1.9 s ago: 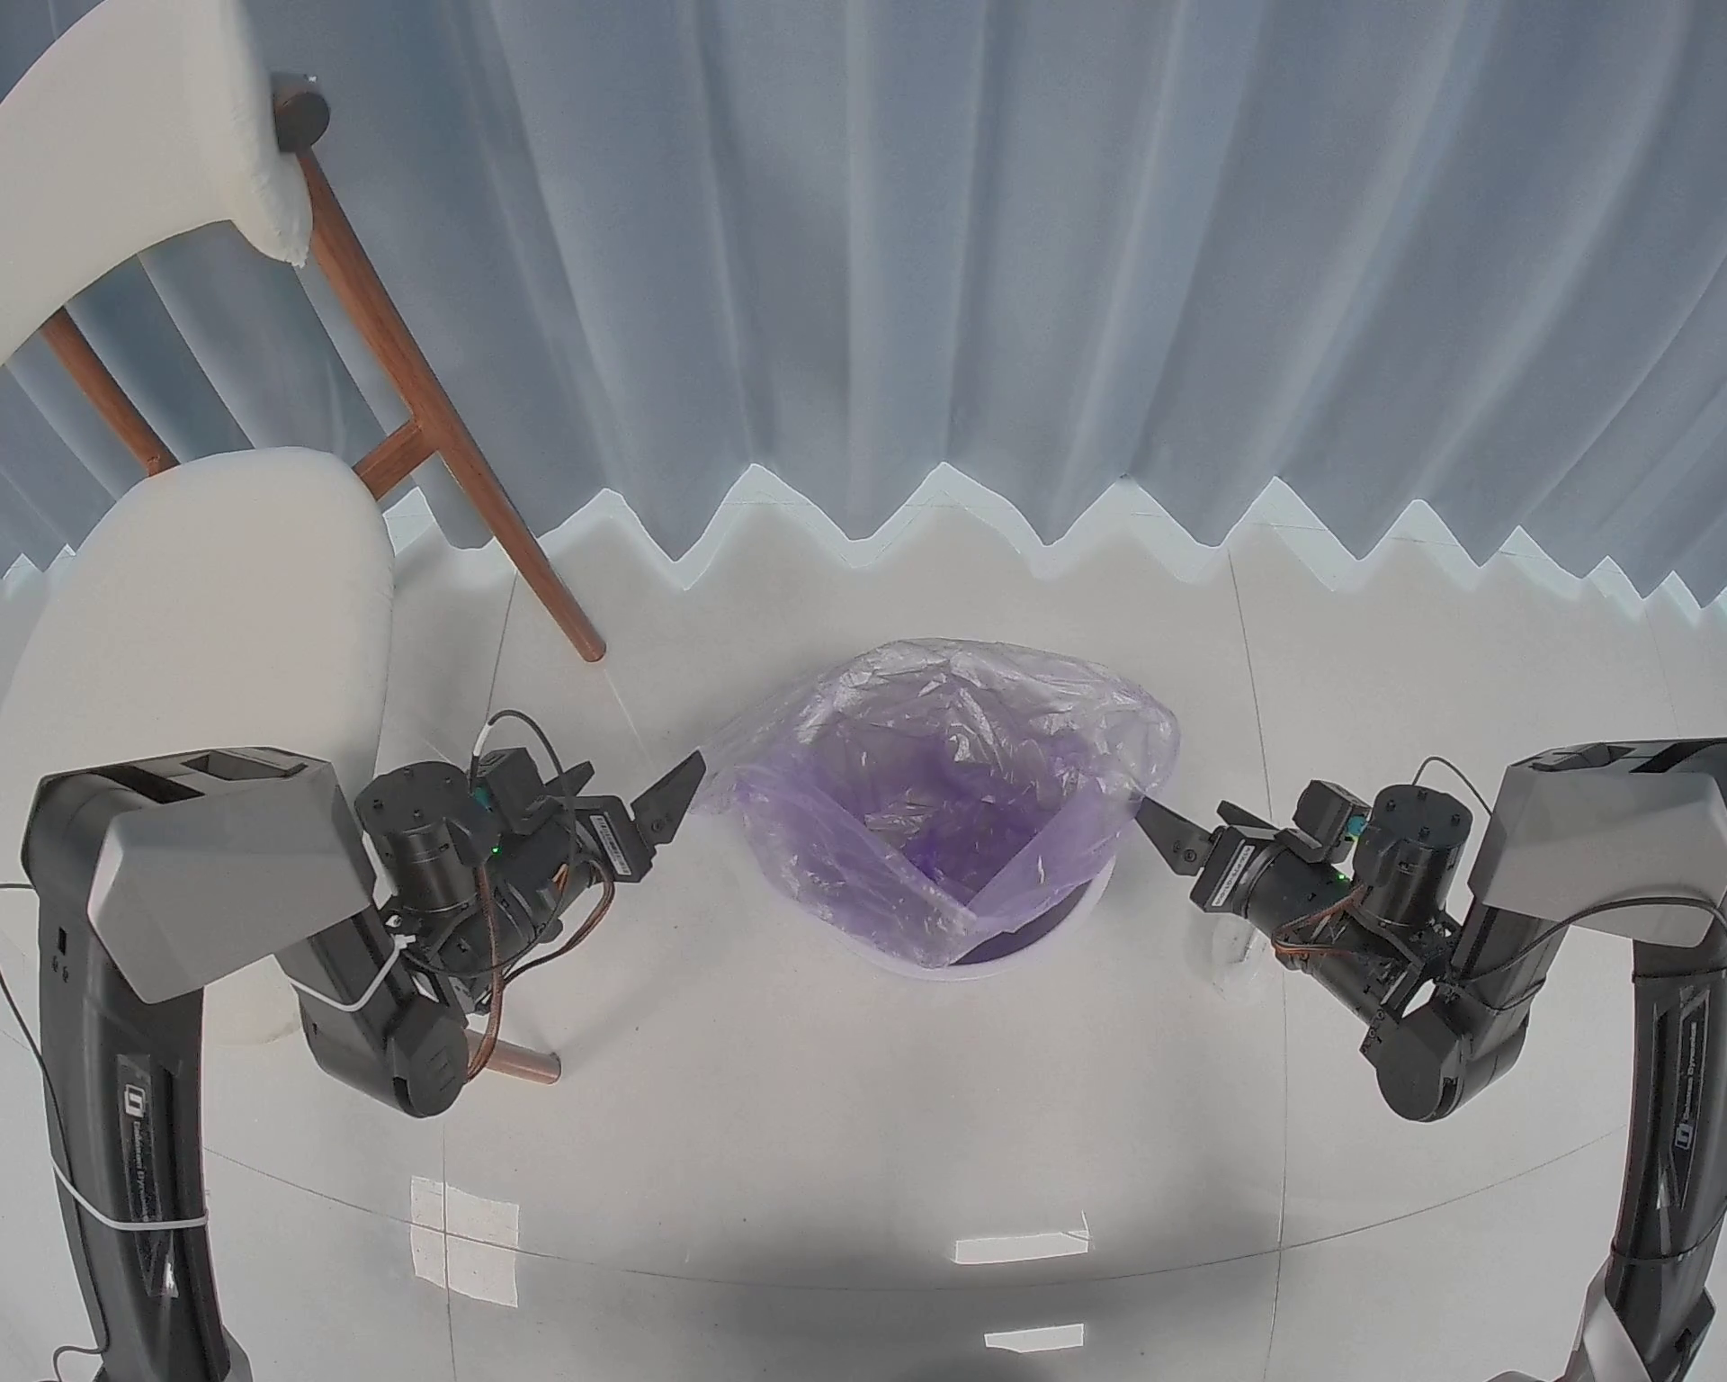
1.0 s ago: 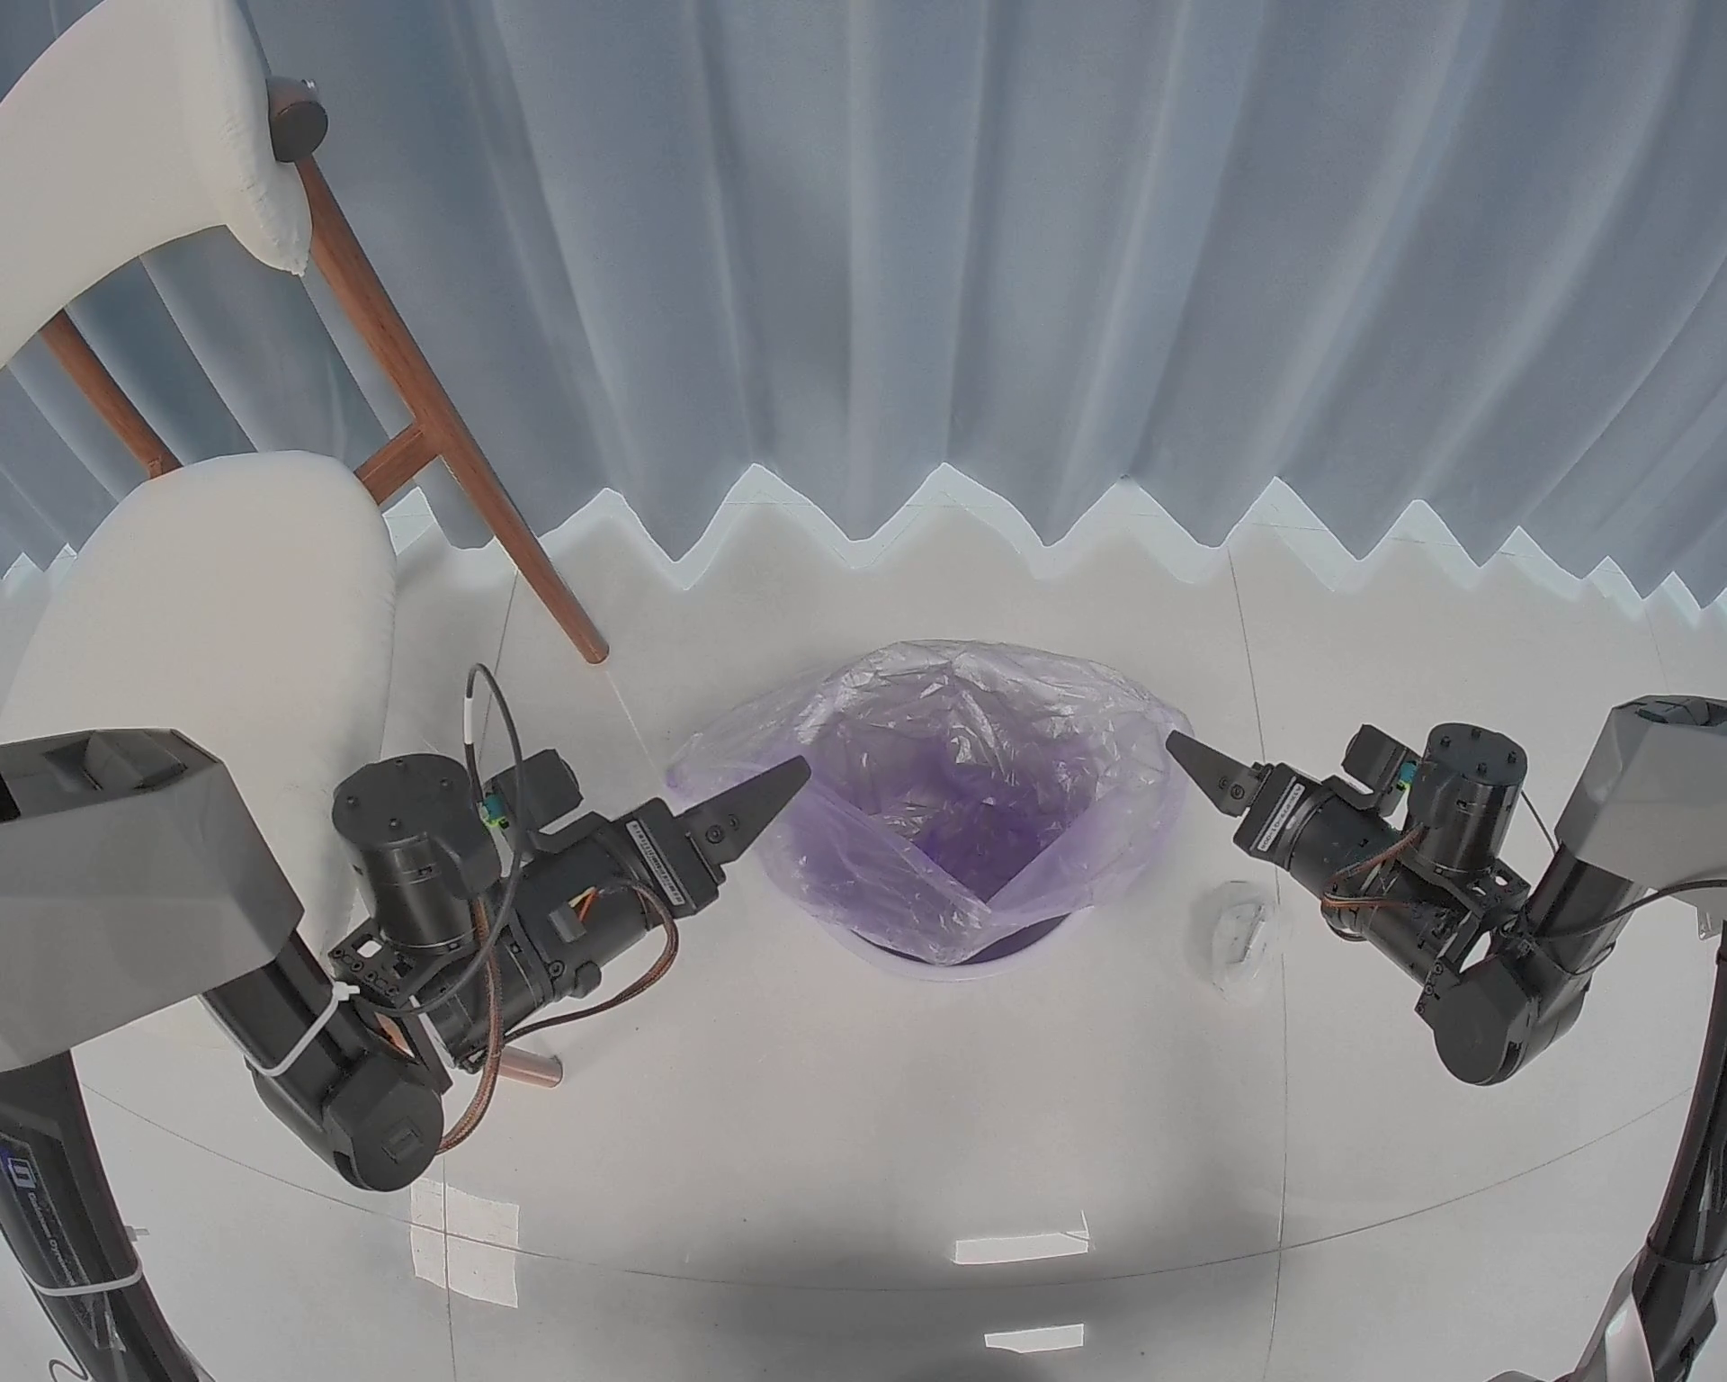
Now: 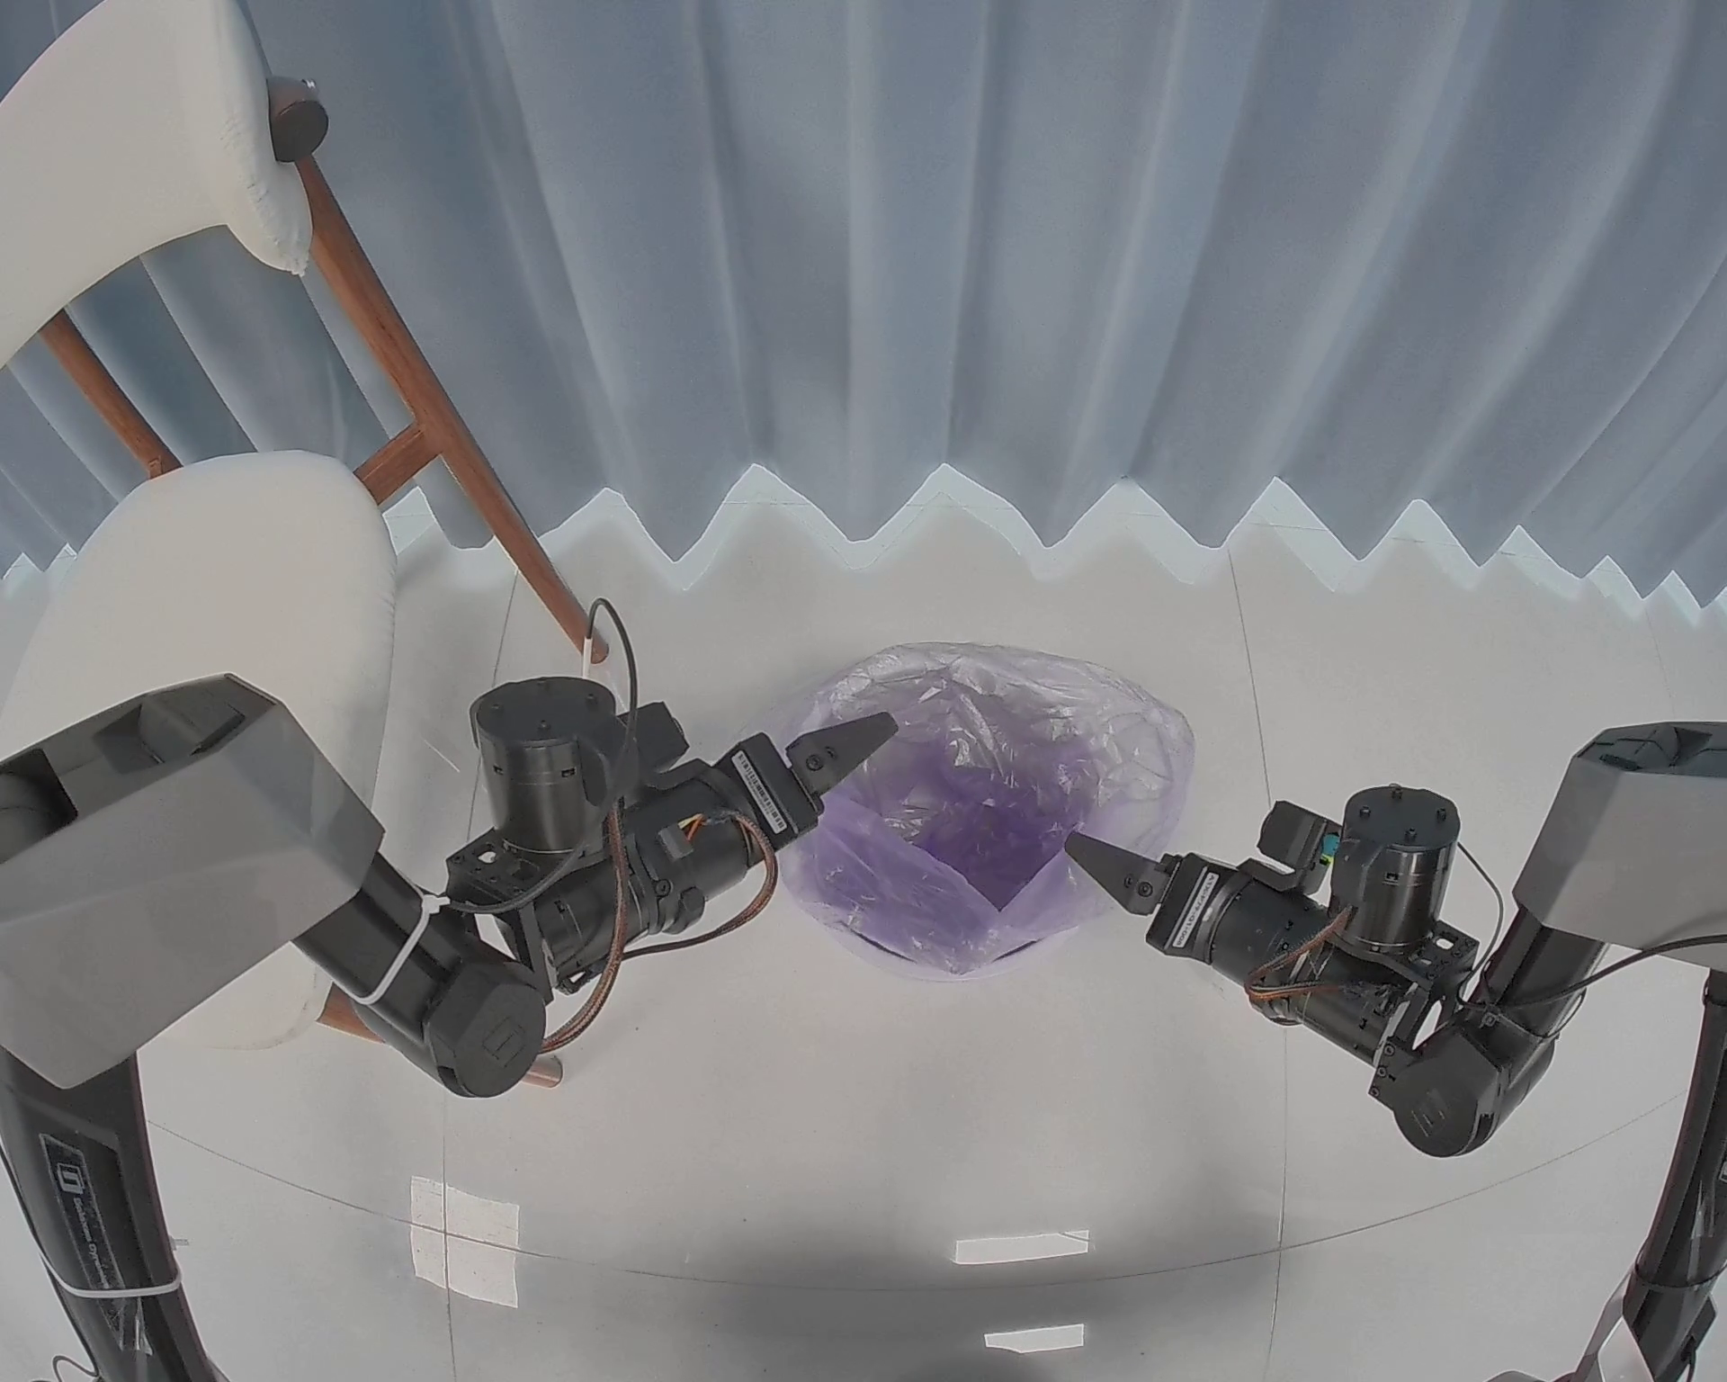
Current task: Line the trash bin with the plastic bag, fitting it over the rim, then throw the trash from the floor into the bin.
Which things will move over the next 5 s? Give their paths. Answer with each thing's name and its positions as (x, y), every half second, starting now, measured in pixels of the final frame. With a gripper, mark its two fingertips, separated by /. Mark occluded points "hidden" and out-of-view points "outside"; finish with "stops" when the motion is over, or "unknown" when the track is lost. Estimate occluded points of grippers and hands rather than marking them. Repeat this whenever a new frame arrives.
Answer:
purple plastic trash bag: (955, 802) (951, 804) (953, 806) (955, 807) (955, 807) (959, 809) (961, 829) (957, 845) stops
robot's left gripper: (796, 790)/(886, 723) (770, 829)/(870, 762) (777, 863)/(889, 788) (800, 821)/(918, 739) (782, 862)/(909, 777) (810, 875)/(933, 801) (861, 884)/(868, 880) (842, 1033)/(849, 1031) (847, 1043)/(855, 1041) (839, 1056)/(846, 1055) (830, 1069)/(836, 1067)
robot's right gripper: (1078, 846)/(1168, 870) (1100, 848)/(1123, 856) (1109, 857)/(1114, 858) (1110, 868)/(1115, 869) (1108, 875)/(1113, 876) (1108, 873)/(1114, 873) (1108, 877)/(1114, 878) (1134, 899)/(1139, 900) (1146, 899)/(1152, 900) stops

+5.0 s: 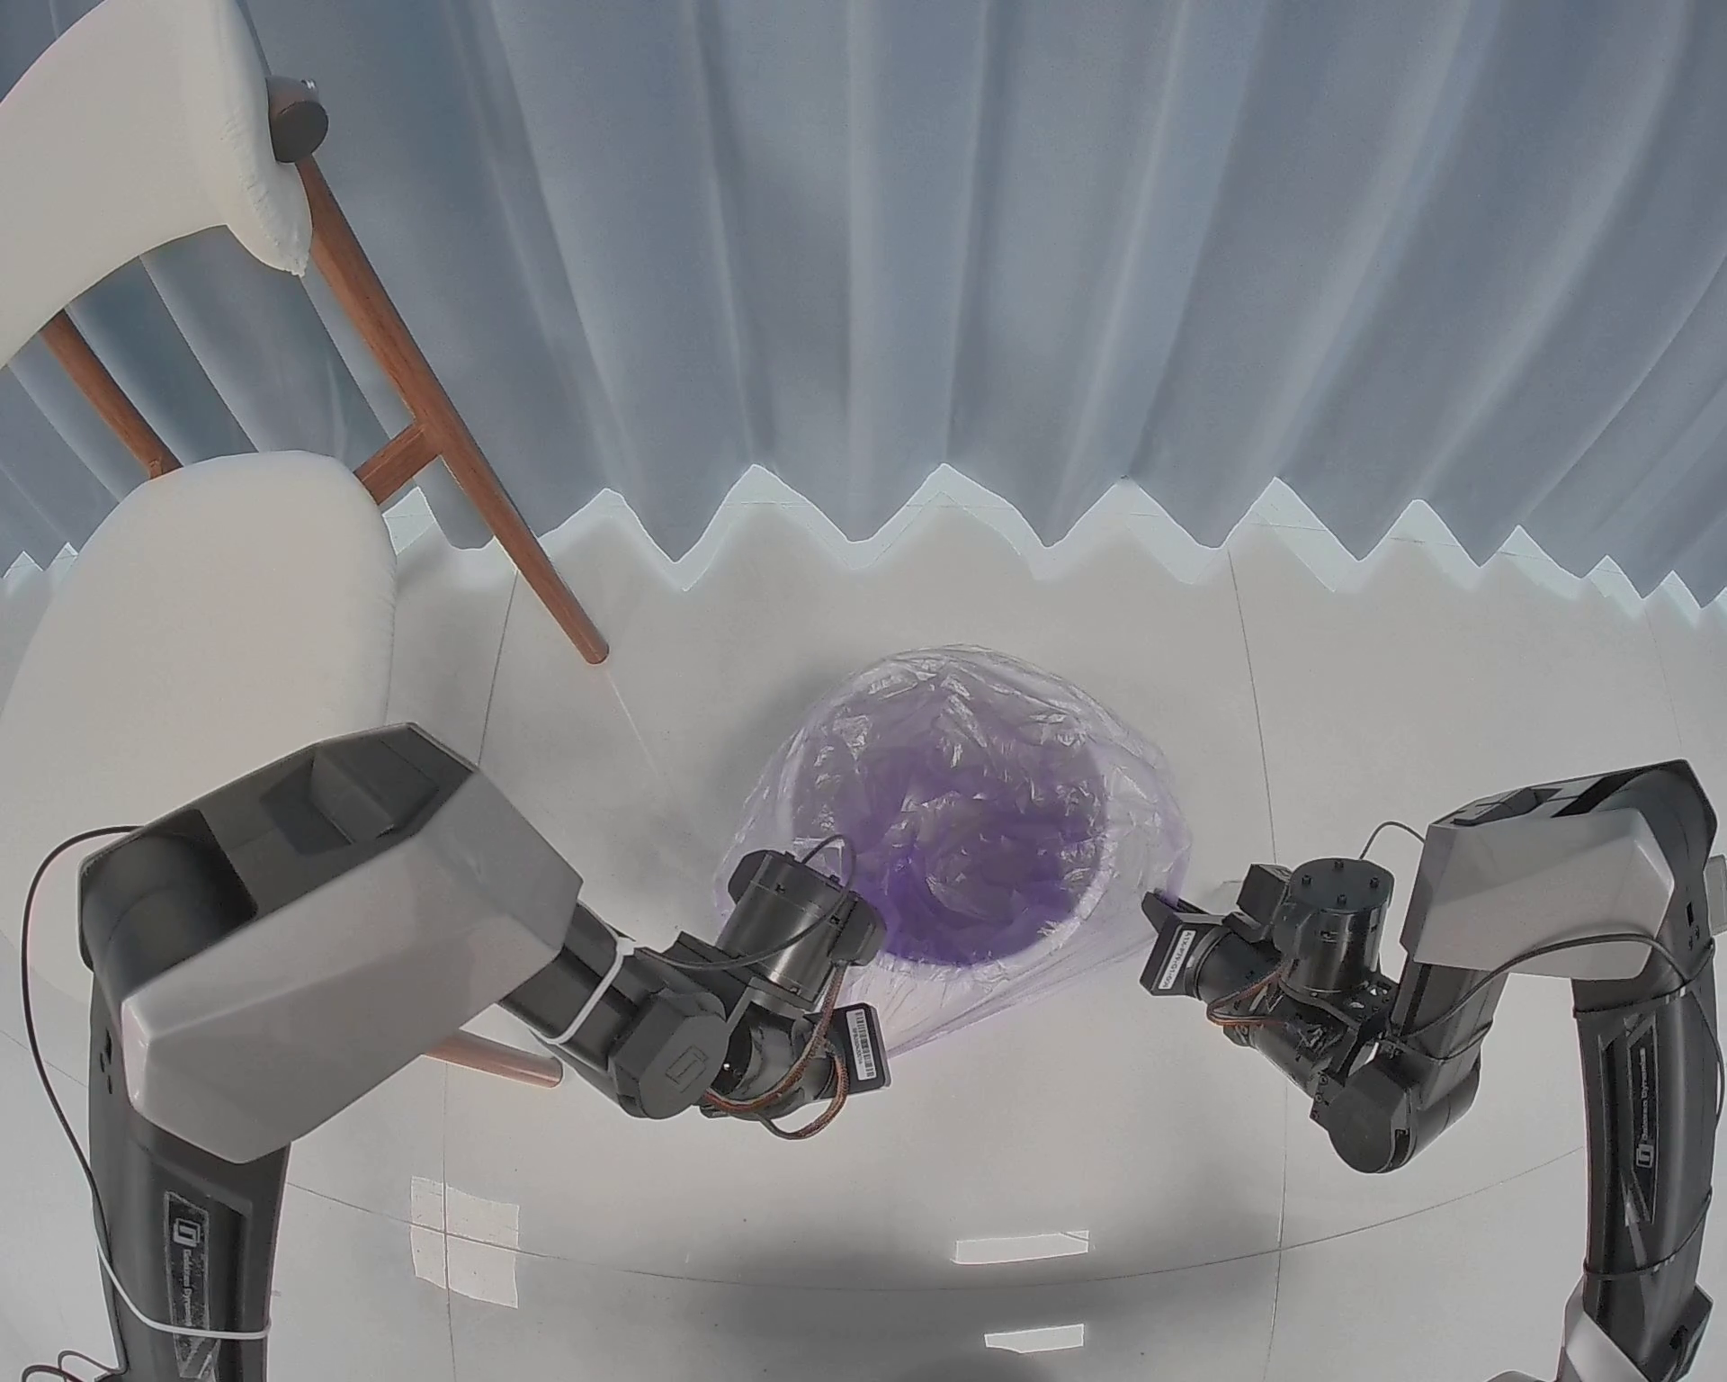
robot's left gripper: (830, 1069)/(836, 1067) (778, 1107)/(877, 1096) (710, 1105)/(858, 1090) (734, 1030)/(883, 1000) (619, 726)/(750, 651) (460, 556)/(551, 444) (493, 584)/(590, 479) (533, 655)/(653, 592) (627, 838)/(766, 812) (733, 1003)/(874, 1025) (694, 1022)/(825, 1047)
robot's right gripper: (1158, 903)/(1164, 903) (1115, 931)/(1211, 935) (1141, 924)/(1239, 924) (1155, 880)/(1250, 883) (1158, 857)/(1252, 863) (1146, 846)/(1241, 856) (1125, 894)/(1220, 898) (1120, 901)/(1218, 903) (1153, 853)/(1251, 855) (1252, 698)/(1346, 713) (1283, 646)/(1376, 666)

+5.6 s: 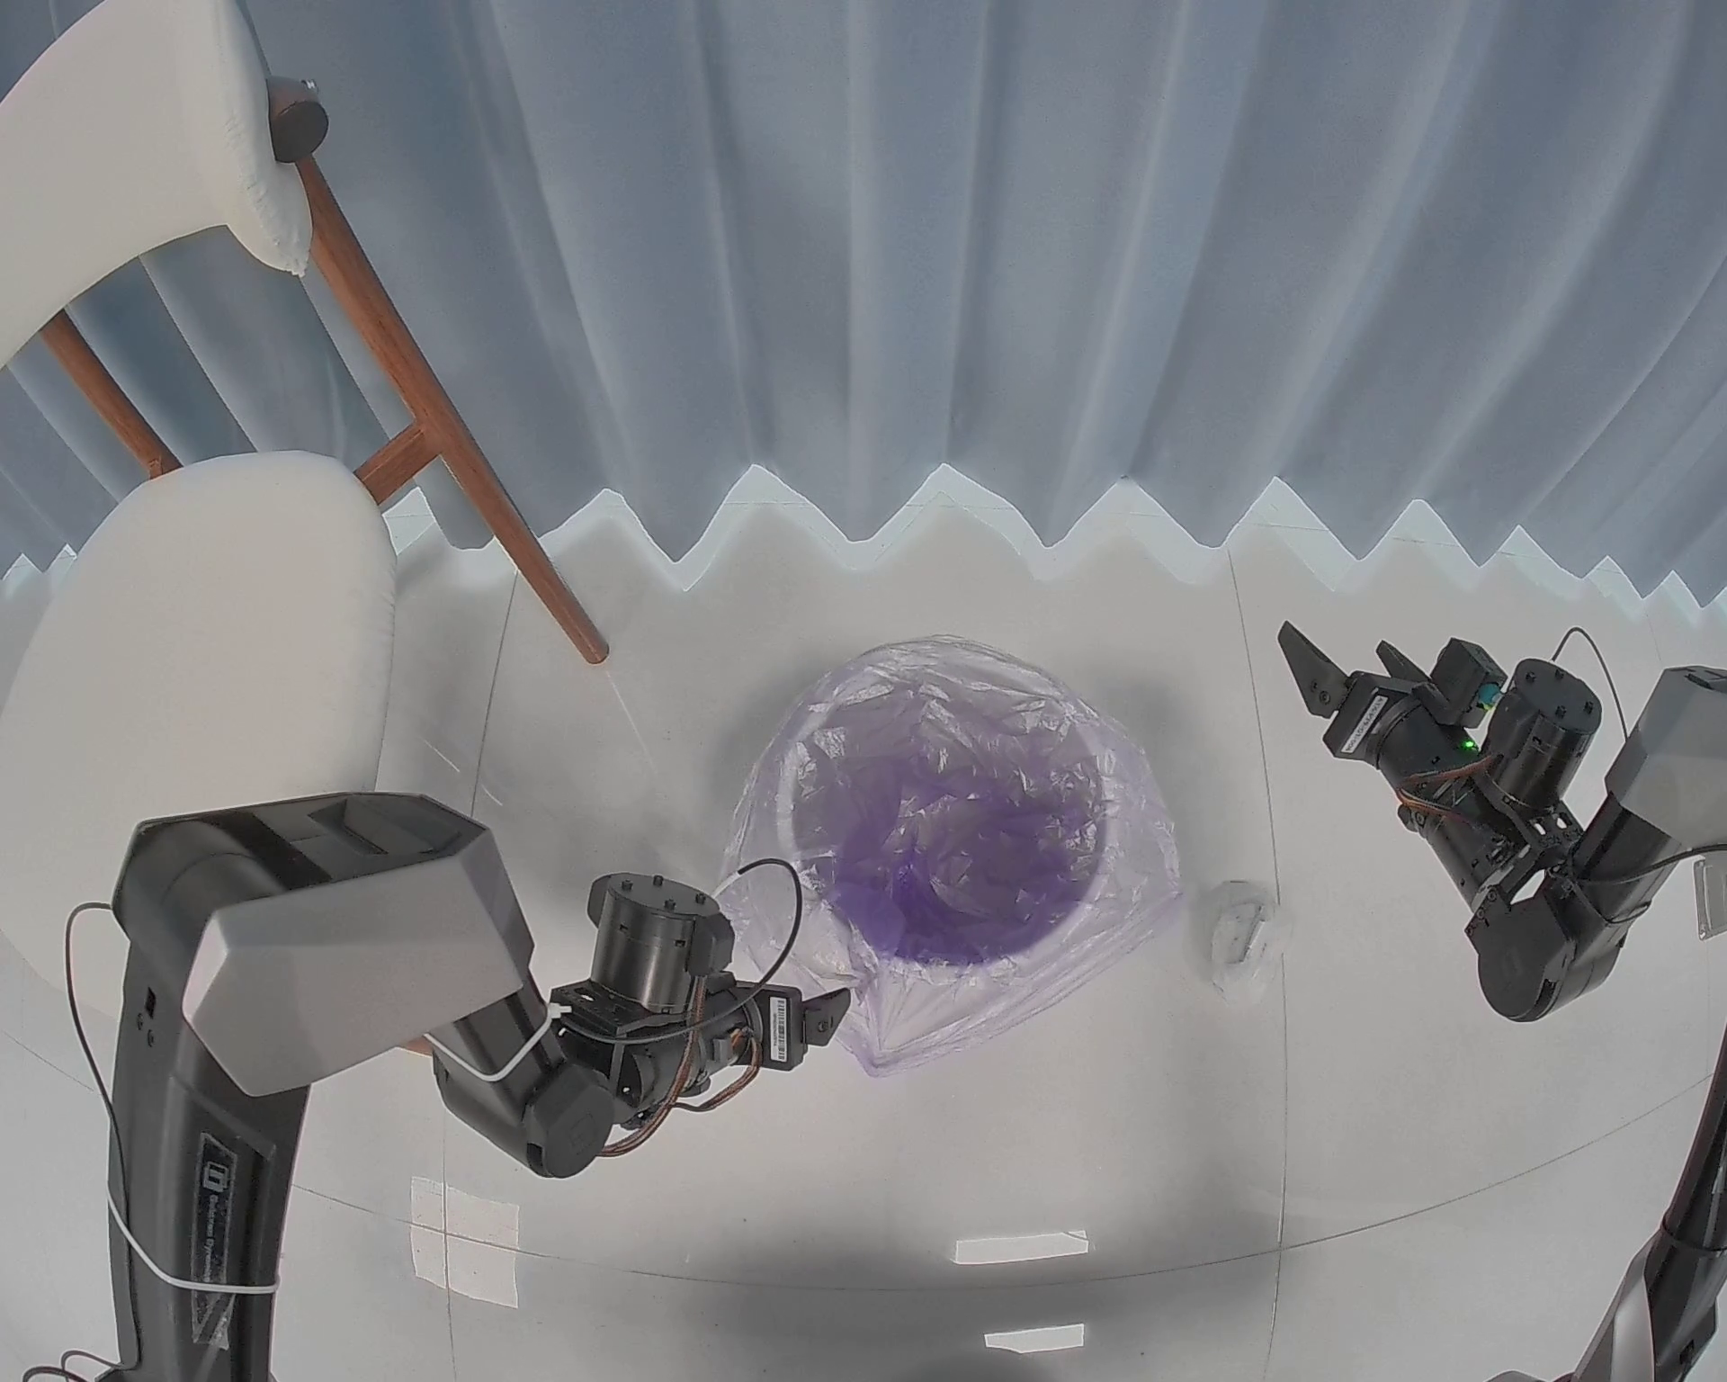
purple plastic trash bag: (947, 853) (947, 851) (943, 852) (942, 853) (942, 853) (942, 853) (932, 853) (908, 854) (884, 855) stops
crumpled white tissue: (1239, 937) (1239, 937) (1239, 937) (1239, 937) (1239, 937) (1239, 937) (1233, 940) (1220, 947) (1206, 955) stops
robot's left gripper: (720, 978)/(841, 992) (726, 981)/(840, 992) (704, 979)/(832, 1000) (733, 732)/(899, 747) (375, 426)/(456, 377) (216, 423)/(265, 405) (199, 440)/(259, 429) (202, 389)/(210, 331) (179, 351)/(178, 290) stops
robot's right gripper: (1289, 638)/(1381, 658) (1287, 641)/(1379, 661) (1270, 686)/(1363, 702) (1215, 808)/(1309, 812) (1236, 849)/(1330, 852) (1254, 844)/(1350, 844) (1279, 855)/(1379, 837) (1258, 879)/(1359, 860) (1200, 921)/(1300, 900) (1173, 954)/(1270, 935) (1161, 949)/(1257, 930)

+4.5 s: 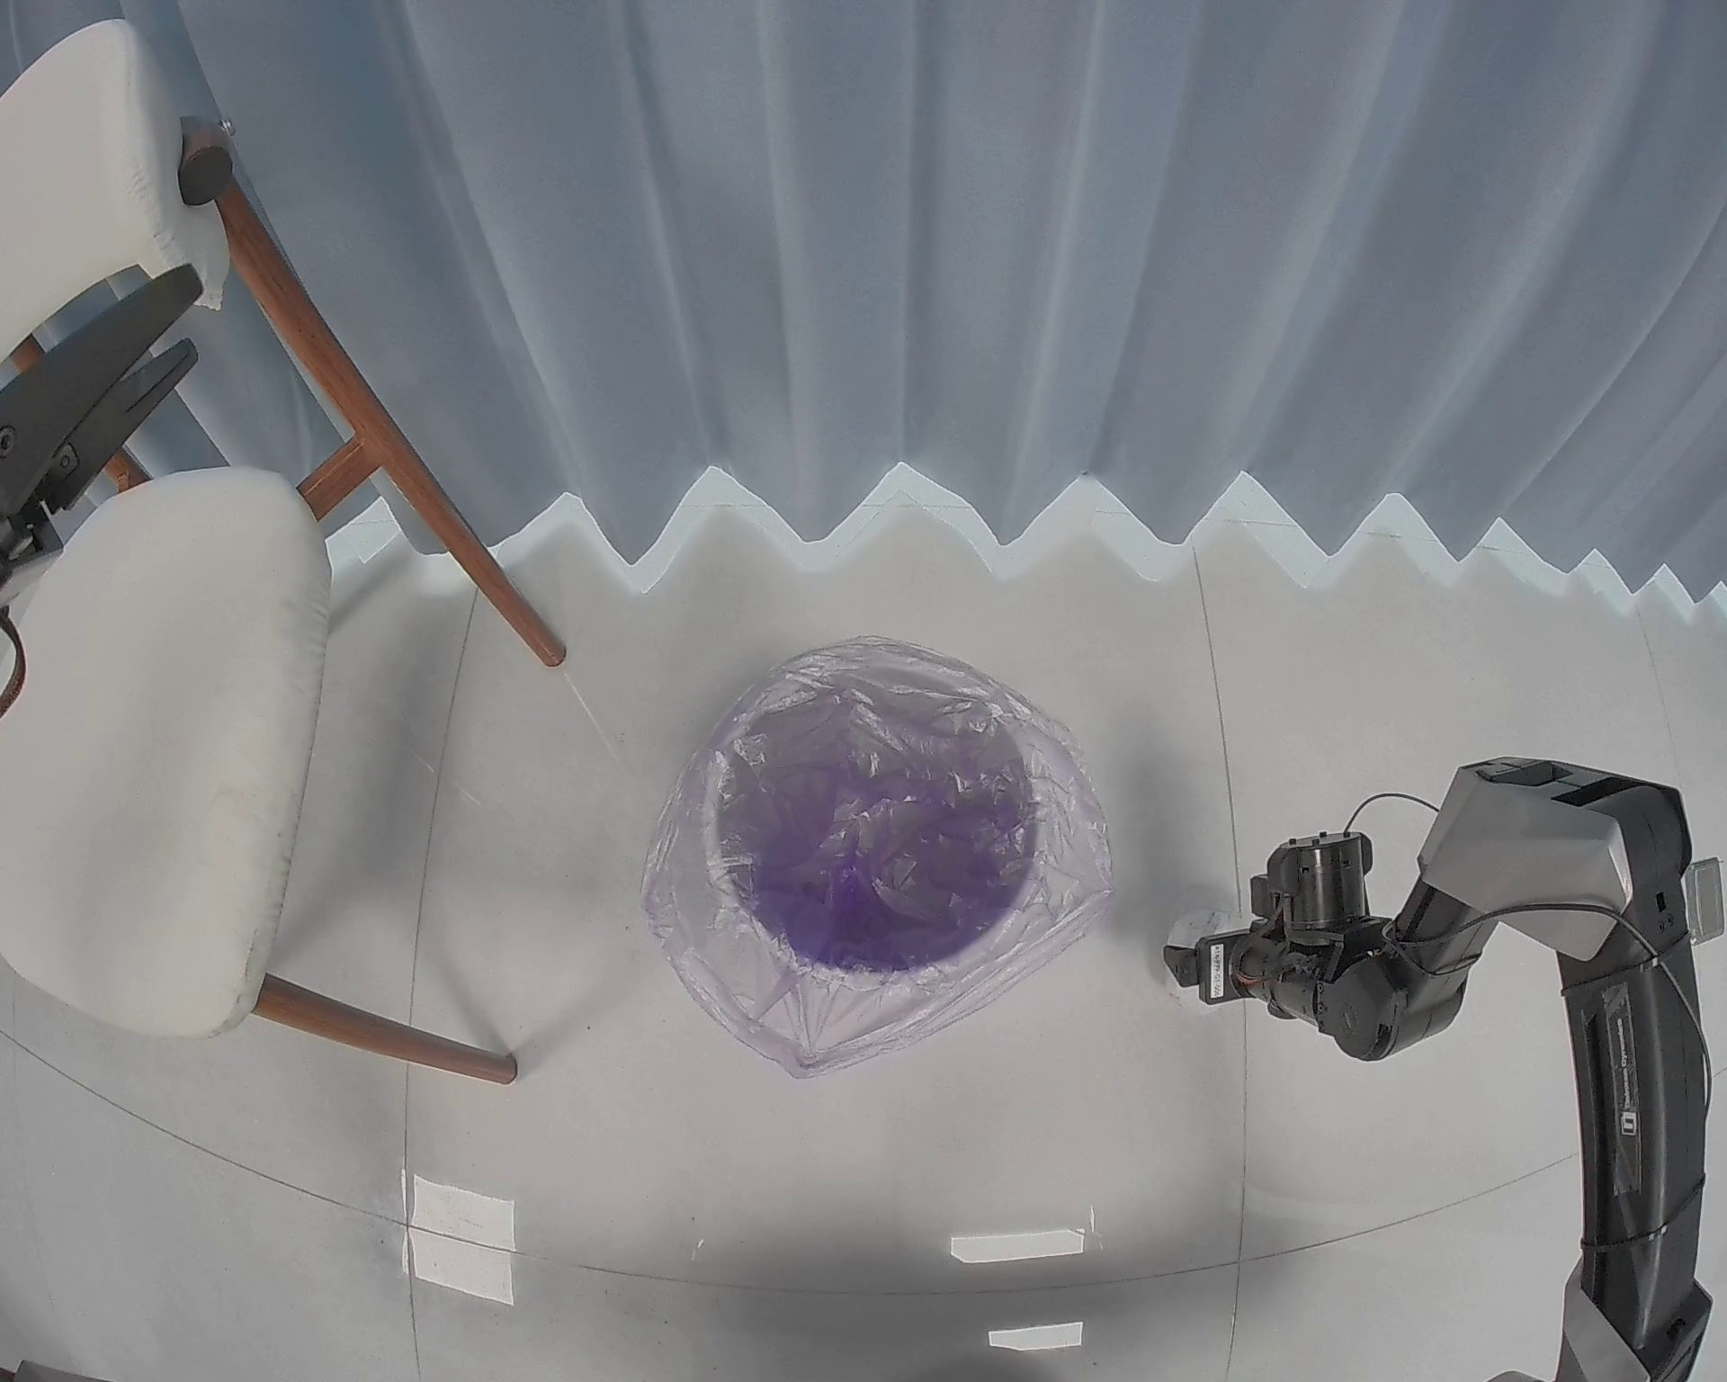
crumpled white tissue: (1201, 958) (1201, 958) (1198, 953) (1210, 911) (1249, 853) (1239, 710) (1158, 696) (1025, 723) (947, 738) (887, 756) (899, 783)
robot's left gripper: (179, 342)/(176, 280) (182, 347)/(179, 286) (179, 348)/(176, 286) (176, 342)/(173, 279) (179, 340)/(174, 280) (190, 318)/(172, 254) (255, 366)/(224, 311) (338, 415)/(321, 371) (433, 489)/(438, 493) (442, 499)/(460, 514) (440, 494)/(456, 509)
robot's right gripper: (1173, 954)/(1270, 935) (1161, 949)/(1257, 930) (1205, 948)/(1214, 946) (1211, 931)/(1218, 930) (1278, 869)/(1285, 869) (1282, 743)/(1289, 745) (1213, 749)/(1220, 748) (1085, 777)/(1092, 776) (985, 847)/(993, 845) (926, 800)/(934, 799) (946, 770)/(954, 769)

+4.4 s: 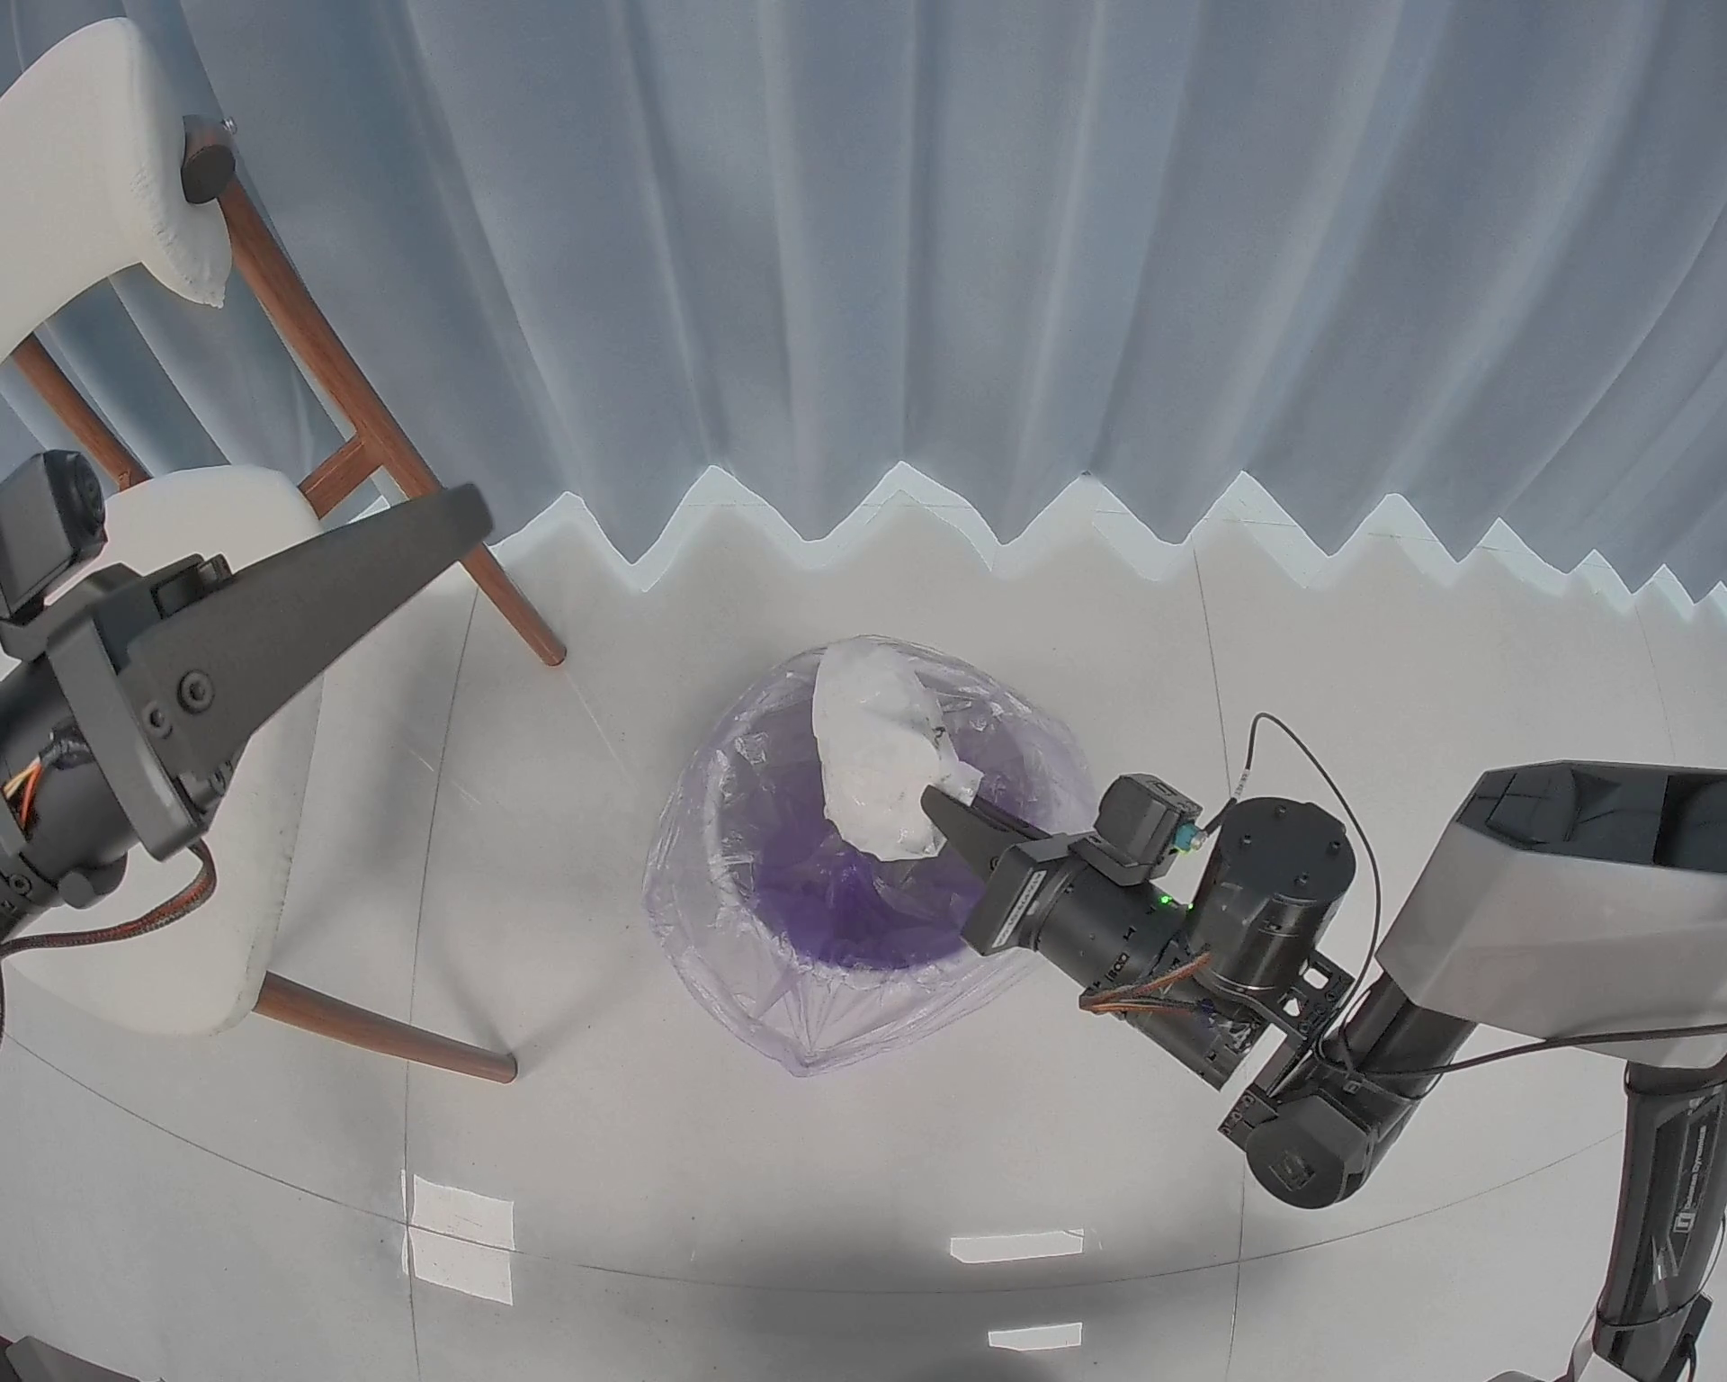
crumpled white tissue: (885, 750) (897, 777) (908, 804) (904, 856) (903, 884) stops
robot's left gripper: (440, 496)/(457, 509) (442, 497)/(460, 513) (440, 495)/(457, 511) (443, 500)/(461, 518) (430, 482)/(441, 495) (156, 413)/(123, 390) outside (70, 1134)/(196, 1208) (83, 1161)/(209, 1230) stops
robot's right gripper: (935, 802)/(943, 801) (933, 774)/(940, 773) (960, 827)/(968, 826) (904, 855)/(1008, 841) (940, 729)/(1050, 724) (1364, 591)/(1437, 601) (1585, 922)/(1651, 872) (1604, 1150)/(1692, 1076) (1602, 1166)/(1698, 1102) (1623, 1158)/(1716, 1097) (1624, 1159)/(1717, 1096)

